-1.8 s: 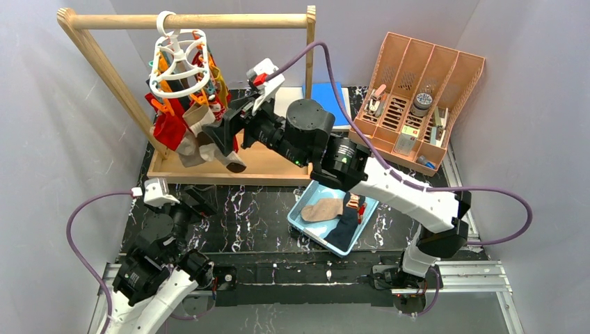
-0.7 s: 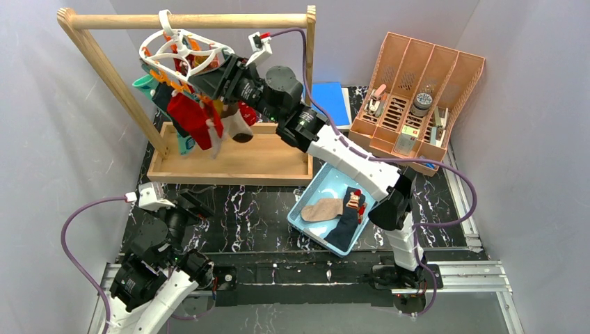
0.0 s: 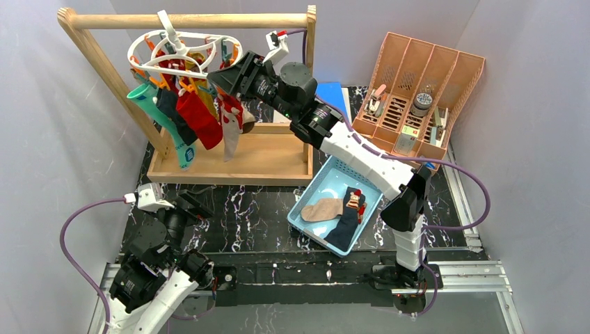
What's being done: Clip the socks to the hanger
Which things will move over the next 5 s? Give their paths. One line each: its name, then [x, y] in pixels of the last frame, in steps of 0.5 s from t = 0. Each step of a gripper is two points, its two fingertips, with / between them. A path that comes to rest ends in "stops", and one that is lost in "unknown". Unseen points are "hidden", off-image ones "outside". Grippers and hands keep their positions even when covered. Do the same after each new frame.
robot's left gripper: [183, 195]/[210, 187] [183, 195]/[210, 187] [183, 195]/[210, 187] [183, 195]/[210, 187] [182, 195]/[209, 187] [181, 196]/[208, 187] [181, 196]/[208, 187] [184, 194]/[211, 185] [200, 190]/[226, 182] [202, 189]/[228, 181] [205, 187]/[231, 181]
robot's right gripper: [210, 73]/[222, 76] [221, 83]/[240, 84] [223, 94]/[242, 85] [189, 111]/[195, 106] [207, 73]/[213, 71] [225, 56]/[234, 56] [230, 70]/[247, 67] [302, 129]/[322, 123] [344, 186]/[364, 189] [350, 200]/[360, 201] [348, 163]/[348, 163]

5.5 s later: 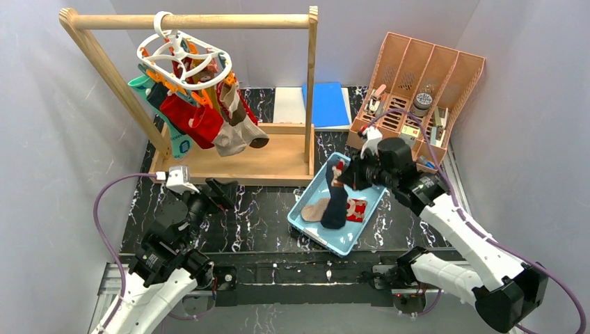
navy sock with Santa cuff: [336, 196] [320, 198] [304, 200] [293, 208] [281, 216] [265, 215] [246, 210] [242, 209] [242, 214] [240, 219] [256, 226]
robot's left gripper: [210, 184]/[236, 180] [241, 174]/[262, 184] [256, 181]/[269, 207] [262, 182]/[272, 207] [271, 185]/[274, 199] [261, 198]/[262, 200] [244, 191]/[245, 193] [242, 191]/[243, 193] [243, 191]/[244, 194] [243, 192]/[244, 194] [231, 177]/[252, 208]
robot's right gripper: [338, 177]/[338, 177] [333, 177]/[333, 177] [305, 187]/[305, 187] [288, 199]/[288, 199] [277, 204]/[277, 204] [281, 215]/[281, 195] [247, 178]/[257, 170] [241, 179]/[255, 174] [233, 179]/[246, 175] [241, 184]/[241, 184] [251, 169]/[251, 169]

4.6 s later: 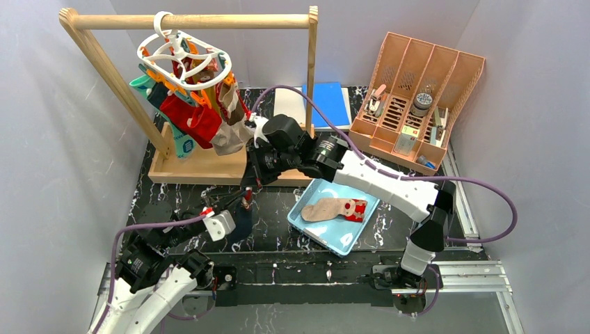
navy sock with Santa cuff: [241, 219] [261, 229] [269, 232] [268, 231] [266, 230] [262, 220] [254, 202] [258, 202] [256, 198] [254, 199] [270, 189]
robot's left gripper: [243, 191]/[244, 194] [230, 177]/[251, 208] [238, 182]/[261, 200] [256, 206]/[275, 208] [265, 209]/[281, 211] [274, 213]/[275, 213] [258, 195]/[259, 196] [255, 198]/[256, 200] stops
robot's right gripper: [242, 184]/[242, 184] [252, 168]/[252, 168] [287, 188]/[302, 181] [302, 190]/[316, 184] [304, 188]/[317, 183] [305, 187]/[318, 181] [290, 173]/[304, 164] [268, 168]/[279, 158] [276, 162]/[286, 160] [271, 172]/[280, 174] [270, 176]/[272, 176]

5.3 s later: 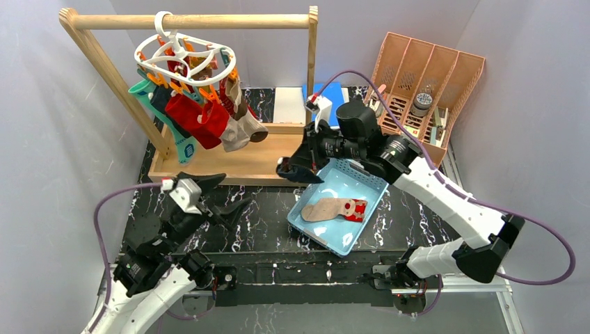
navy sock with Santa cuff: [297, 173] [288, 182] [282, 188] [283, 184] [277, 186] [270, 182] [266, 189] [267, 194] [269, 194] [263, 195] [241, 202]
robot's left gripper: [227, 174]/[251, 197] [261, 172]/[280, 177] [268, 175]/[278, 178] [267, 180]/[270, 180] [257, 176]/[261, 177] [241, 175]/[256, 184] [250, 184]/[259, 197] [258, 188]/[261, 193] [258, 188]/[262, 195] [253, 188]/[254, 190] [233, 187]/[235, 188]
robot's right gripper: [289, 161]/[289, 161] [291, 166]/[291, 166] [278, 174]/[278, 174] [279, 173]/[279, 173] [276, 170]/[276, 170] [270, 166]/[270, 166] [266, 173]/[266, 173] [266, 175]/[266, 175] [265, 176]/[265, 176] [262, 178]/[266, 174] [257, 170]/[270, 158]

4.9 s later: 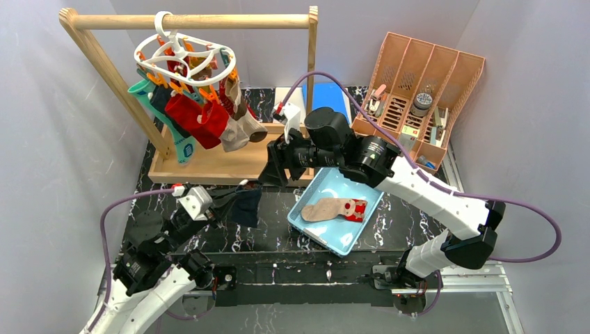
navy sock with Santa cuff: [245, 205] [222, 191] [208, 188] [202, 188] [202, 188] [206, 186] [207, 185] [207, 185] [208, 185] [209, 184] [212, 179]
robot's left gripper: [241, 188]/[242, 190] [207, 180]/[210, 180] [189, 178]/[191, 178] [186, 180]/[189, 180] [187, 179]/[189, 179] [194, 175]/[196, 175] [195, 175]/[197, 175] [196, 175]/[198, 176] [196, 175]/[198, 176] [196, 175]/[199, 175] [200, 168]/[203, 169]
robot's right gripper: [258, 178]/[270, 167] [233, 134]/[247, 121] [191, 116]/[205, 104] [198, 80]/[214, 74] [205, 72]/[217, 67] [204, 75]/[216, 70] [204, 97]/[223, 80] [204, 92]/[221, 74] [203, 77]/[220, 59] [204, 75]/[215, 63] [207, 72]/[213, 67]

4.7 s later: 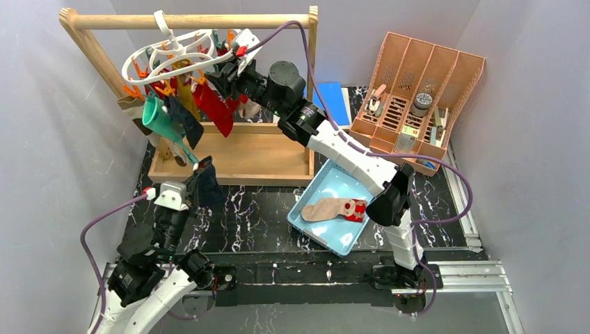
navy sock with Santa cuff: [209, 184] [214, 175] [222, 154] [226, 139] [226, 130] [226, 126] stops
robot's left gripper: [197, 174]/[199, 175] [203, 164]/[205, 165] [210, 142]/[213, 142] [213, 127]/[215, 127] [217, 120]/[219, 120] [213, 114]/[215, 114] stops

